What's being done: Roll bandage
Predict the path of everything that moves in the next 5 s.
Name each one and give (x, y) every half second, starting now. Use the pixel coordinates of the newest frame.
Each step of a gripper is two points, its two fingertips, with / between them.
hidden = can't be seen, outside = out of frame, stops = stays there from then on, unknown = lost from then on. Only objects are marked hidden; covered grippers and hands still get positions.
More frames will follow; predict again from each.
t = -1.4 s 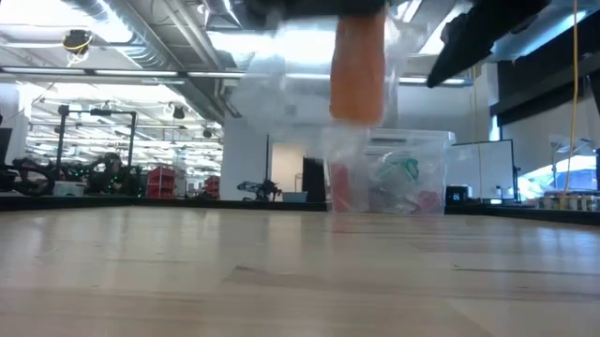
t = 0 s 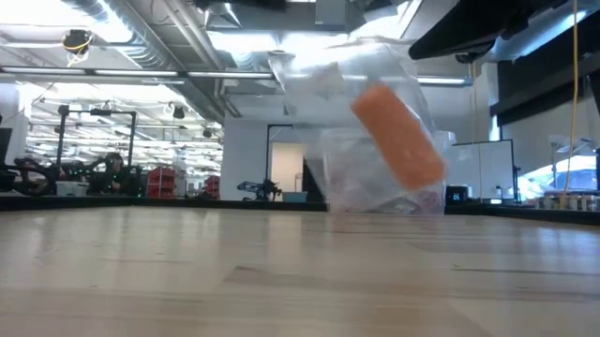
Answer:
orange rolled bandage: (397, 137) (393, 138) (389, 139) (385, 140) (367, 144) (349, 148) (332, 154) (320, 164) (321, 166) (331, 174) (329, 175)
clear plastic zip bag: (359, 129) (357, 129) (356, 129) (354, 128) (341, 125) (328, 122) (315, 122) (307, 131) (309, 136) (321, 150) (317, 150)
robot's left gripper: (290, 21)/(293, 12) (242, 90)/(244, 85) (277, 82)/(279, 73) (276, 90)/(279, 81) (282, 103)/(283, 100) (277, 96)/(277, 96) (267, 63)/(267, 63) (267, 63)/(267, 63) (268, 62)/(268, 62) (268, 61)/(268, 61) (276, 85)/(278, 81)
robot's right gripper: (411, 55)/(411, 55) (410, 58)/(410, 59) (410, 58)/(410, 58) (410, 58)/(410, 58) (409, 58)/(409, 58) (421, 58)/(419, 62) outside (263, 20)/(265, 36) (273, 46)/(273, 48) (300, 81)/(300, 82) (295, 77)/(295, 78)

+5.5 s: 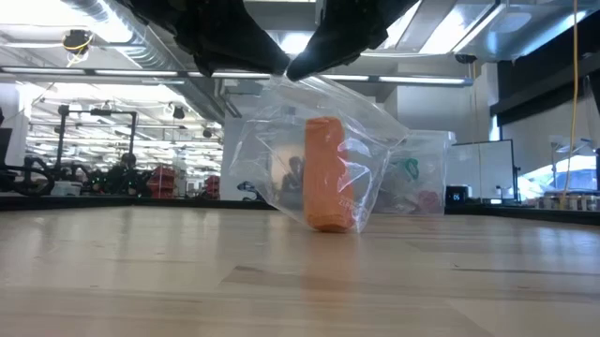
orange rolled bandage: (327, 175) (331, 176) (340, 175) (342, 176) (342, 175) (348, 177) (357, 180) (362, 176) (342, 172) (327, 173) (318, 178)
clear plastic zip bag: (316, 150) (326, 152) (345, 154) (345, 152) (341, 150) (348, 152) (362, 157) (356, 148) (337, 144) (325, 144) (322, 147)
robot's left gripper: (285, 81)/(286, 77) (279, 83)/(279, 83) (269, 84)/(269, 84) (288, 88)/(291, 84) (298, 72)/(300, 67) (298, 78)/(298, 78) (288, 52)/(288, 52) (279, 71)/(280, 69) (291, 84)/(294, 78) (303, 65)/(304, 59) (304, 64)/(304, 64)
robot's right gripper: (294, 76)/(294, 77) (288, 73)/(289, 74) (320, 92)/(320, 93) (306, 70)/(307, 72) (306, 69)/(306, 71) (307, 70)/(307, 72) (339, 96)/(338, 97) (321, 69)/(321, 70) (310, 58)/(311, 60) (303, 51)/(303, 53) (304, 53)/(304, 54)

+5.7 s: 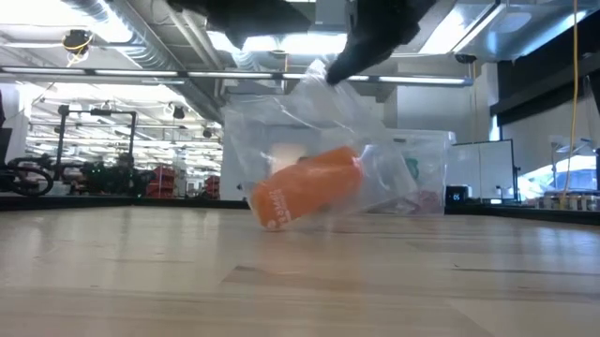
orange rolled bandage: (306, 186) (307, 198) (305, 207) (305, 208) (305, 207) (305, 206) (305, 206) (302, 204) (277, 192) (277, 198) (281, 196)
clear plastic zip bag: (317, 153) (327, 174) (326, 204) (326, 206) (324, 200) (322, 194) (321, 188) (316, 179) (285, 154) (286, 162) (290, 161)
robot's left gripper: (308, 39)/(308, 39) (295, 82)/(294, 77) (280, 109)/(278, 107) (280, 204)/(280, 207) (278, 211)/(276, 212) (276, 215)/(274, 217) (276, 214)/(275, 216) (277, 143)/(275, 140) (291, 93)/(290, 84) (300, 120)/(300, 109) (307, 117)/(307, 113)
robot's right gripper: (333, 82)/(333, 83) (315, 63)/(315, 69) (358, 85)/(358, 87) (382, 182)/(391, 183) (377, 185)/(386, 188) (381, 186)/(388, 195) (343, 165)/(348, 179) (338, 163)/(338, 163) (317, 118)/(317, 119) (313, 127)/(313, 127) (314, 128)/(314, 128)

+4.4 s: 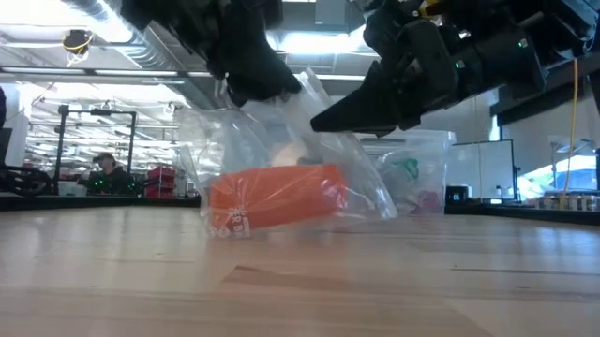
orange rolled bandage: (277, 198) (277, 198) (299, 192) (317, 185) (297, 189) (284, 196) (274, 202) (275, 203) (276, 204) (279, 204) (288, 206)
clear plastic zip bag: (286, 162) (287, 162) (304, 159) (316, 154) (300, 154) (295, 159) (293, 164) (295, 167) (297, 171) (298, 174) (307, 176)
robot's left gripper: (296, 113)/(295, 101) (306, 119)/(307, 111) (310, 110)/(310, 110) (320, 95)/(320, 95) (321, 86)/(321, 86) (326, 65)/(326, 65) (318, 98)/(318, 90) (319, 95)/(319, 82) (326, 115)/(328, 105) (329, 121)/(329, 121) (299, 110)/(299, 110)
robot's right gripper: (313, 127)/(313, 127) (314, 128)/(314, 128) (329, 97)/(329, 103) (320, 66)/(321, 75) (324, 79)/(324, 81) (337, 129)/(336, 130) (325, 93)/(325, 95) (327, 99)/(327, 101) (328, 103)/(328, 105) (327, 107)/(327, 109) (335, 112)/(336, 115)

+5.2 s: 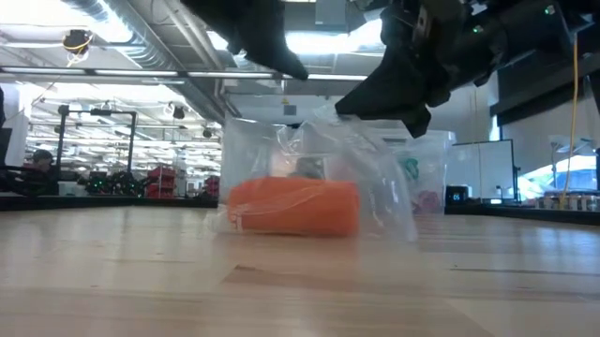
orange rolled bandage: (292, 207) (295, 207) (301, 207) (301, 207) (306, 202) (309, 196) (307, 196) (284, 201) (289, 201) (313, 198) (305, 198)
clear plastic zip bag: (312, 177) (315, 178) (318, 179) (318, 179) (320, 170) (320, 160) (320, 162) (302, 167) (304, 167) (319, 163) (315, 164)
robot's left gripper: (304, 85)/(304, 85) (309, 121)/(310, 114) (331, 134)/(332, 127) (331, 130)/(331, 130) (332, 117)/(332, 116) (328, 107)/(328, 107) (330, 104)/(330, 104) (331, 103)/(331, 103) (328, 108)/(328, 108) (336, 93)/(336, 93) (335, 95)/(335, 95)
robot's right gripper: (337, 112)/(338, 115) (337, 114)/(338, 116) (338, 115)/(339, 118) (338, 114)/(338, 117) (340, 97)/(340, 103) (348, 59)/(347, 72) (329, 75)/(329, 78) (336, 88)/(336, 89) (333, 105)/(333, 109) (340, 116)/(339, 124) (345, 83)/(346, 92)

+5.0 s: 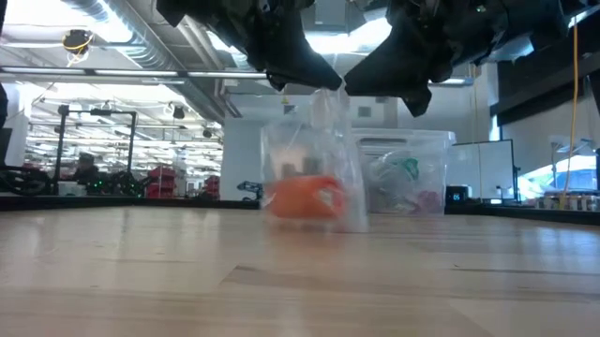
orange rolled bandage: (306, 198) (299, 195) (300, 195) (298, 194) (295, 194) (307, 200) (337, 194) (385, 184) (408, 209) (400, 209) (400, 209)
clear plastic zip bag: (315, 164) (310, 160) (310, 161) (307, 162) (305, 164) (313, 166) (330, 160) (367, 163) (409, 197) (400, 203) (400, 203)
robot's left gripper: (335, 95)/(335, 95) (335, 95)/(335, 95) (337, 93)/(337, 93) (338, 94)/(338, 94) (339, 96)/(339, 96) (339, 95)/(339, 95) (335, 98)/(335, 98) (282, 150)/(282, 150) (296, 111)/(301, 111) (301, 135)/(308, 126) (308, 142)/(316, 134)
robot's right gripper: (345, 83)/(346, 92) (363, 92)/(363, 100) (340, 85)/(341, 93) (341, 90)/(341, 91) (331, 125)/(331, 127) (328, 181)/(329, 183) (364, 155)/(363, 158) (395, 68)/(394, 77) (405, 97)/(418, 98) (430, 129)/(446, 135) (426, 137)/(441, 144)

